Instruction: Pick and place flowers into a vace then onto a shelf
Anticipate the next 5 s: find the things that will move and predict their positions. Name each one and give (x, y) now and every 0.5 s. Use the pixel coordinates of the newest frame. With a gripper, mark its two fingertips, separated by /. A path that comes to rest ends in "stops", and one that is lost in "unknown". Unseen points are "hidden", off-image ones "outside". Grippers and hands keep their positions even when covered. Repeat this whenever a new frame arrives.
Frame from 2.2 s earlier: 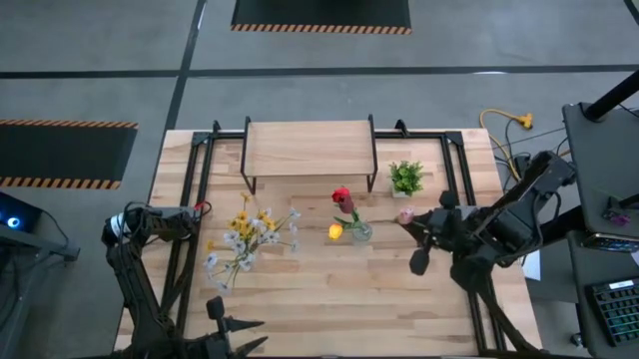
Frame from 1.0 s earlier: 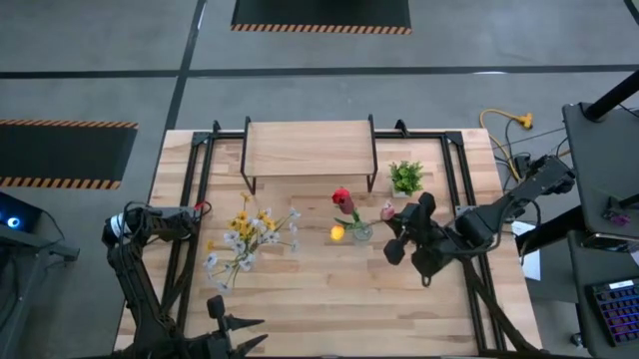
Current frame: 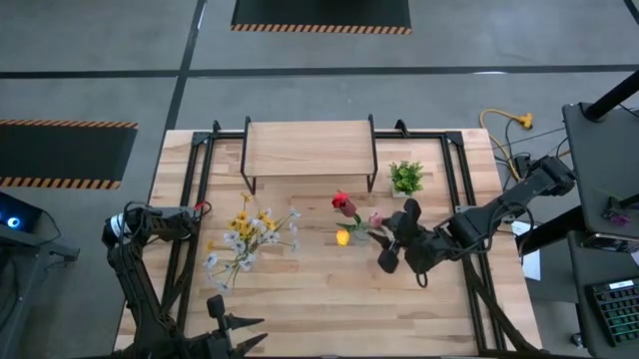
robot's left gripper: (264, 321)/(267, 333) (259, 313)/(263, 325) (254, 299)/(257, 311) (252, 296)/(256, 308) (242, 274)/(246, 286) (220, 210)/(223, 220) (210, 253)/(205, 266) (195, 235)/(191, 248) (196, 185)/(196, 198) (185, 154)/(188, 165) (187, 153)/(190, 164)
robot's right gripper: (369, 232)/(374, 222) (389, 261)/(390, 244) (416, 338)/(405, 325) (393, 280)/(390, 275) (398, 229)/(398, 229) (397, 206)/(397, 206) (397, 206)/(397, 206) (396, 208)/(396, 208) (396, 207)/(396, 207) (389, 214)/(389, 209) (375, 231)/(375, 215)

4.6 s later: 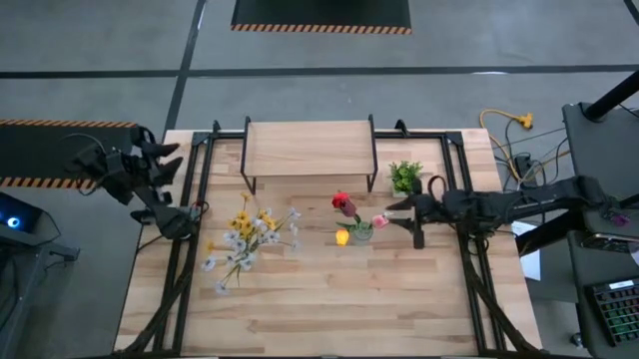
pink tulip: (376, 223) (376, 223) (376, 223) (373, 213) (374, 211) (368, 167) (359, 113) stops
glass vase with tulips: (352, 221) (352, 221) (352, 221) (352, 217) (351, 200) (345, 157) (339, 111) stops
robot's right gripper: (386, 219)/(386, 210) (371, 232)/(371, 216) (361, 236)/(360, 222) (356, 234)/(356, 225) (350, 226)/(351, 219) (340, 175)/(342, 168) (341, 131)/(344, 126) (337, 131)/(340, 125) (341, 136)/(347, 125) (365, 184)/(364, 169) (390, 215)/(389, 206)

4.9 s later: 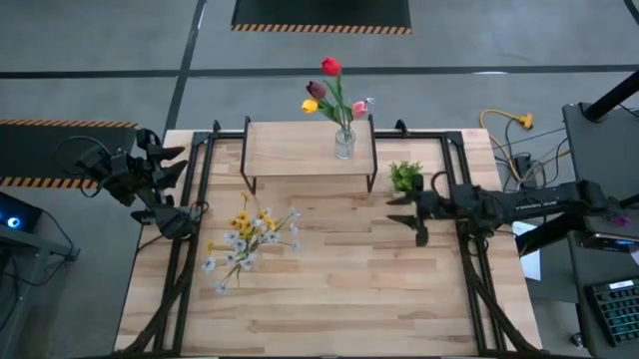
robot's left gripper: (188, 154)/(191, 165) (190, 156)/(192, 167) (201, 167)/(202, 178) (217, 181)/(218, 198) (212, 206)/(215, 221) (213, 224)/(218, 237) (215, 238)/(219, 251) (222, 249)/(224, 262) (230, 256)/(232, 269) (240, 243)/(244, 261) (249, 242)/(253, 261)
robot's right gripper: (384, 213)/(384, 202) (403, 215)/(403, 215) stops

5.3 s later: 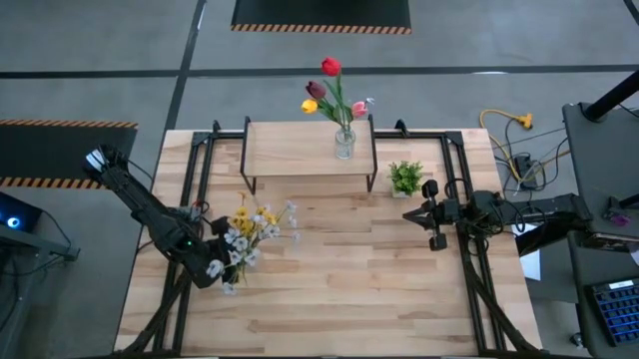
glass vase with white and yellow flowers: (250, 237) (241, 222) (233, 207) (243, 172) (257, 131) (268, 97) stops
robot's left gripper: (252, 244)/(255, 261) (255, 246)/(256, 258) (258, 219)/(262, 231) (248, 149)/(258, 156) (262, 132)/(272, 138) (267, 123)/(277, 128) (269, 122)/(279, 127) (266, 122)/(282, 130) (265, 122)/(281, 131) (251, 128)/(266, 139) (273, 171)/(279, 188)

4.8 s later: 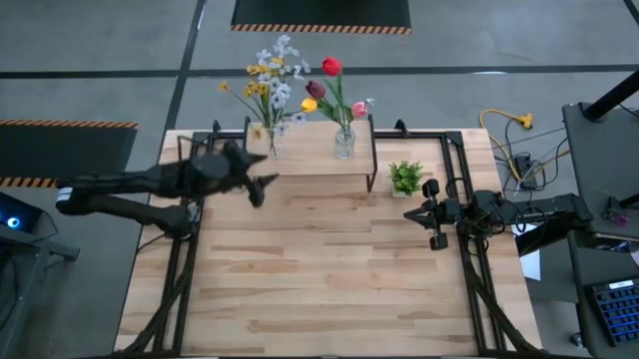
robot's left gripper: (264, 151)/(275, 166) (275, 206)/(274, 220) (265, 211)/(264, 219) (252, 211)/(251, 218) stops

